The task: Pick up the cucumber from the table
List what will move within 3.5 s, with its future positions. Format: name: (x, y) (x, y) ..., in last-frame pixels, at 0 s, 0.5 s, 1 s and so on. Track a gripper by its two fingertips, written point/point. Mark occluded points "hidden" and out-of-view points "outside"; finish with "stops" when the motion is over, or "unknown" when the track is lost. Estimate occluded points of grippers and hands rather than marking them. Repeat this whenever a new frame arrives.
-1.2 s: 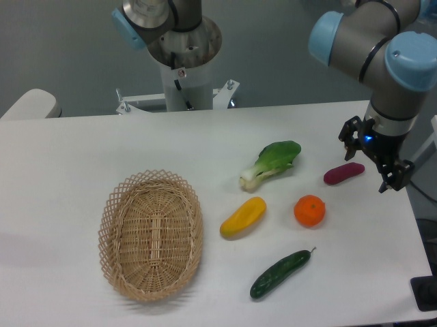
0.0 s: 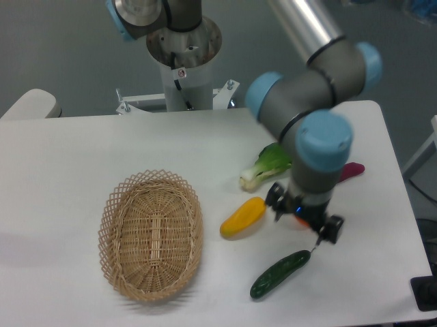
dark green cucumber: (280, 273) (280, 273) (280, 273) (280, 273) (280, 272) (305, 237) (329, 201) (348, 174)
black robot gripper: (277, 219)/(319, 243) (259, 243)/(298, 267) (247, 263)/(281, 286) (254, 271)/(278, 288) (262, 280)/(275, 290) (286, 242)/(300, 253) (311, 203)/(325, 215) (330, 174)/(344, 186)

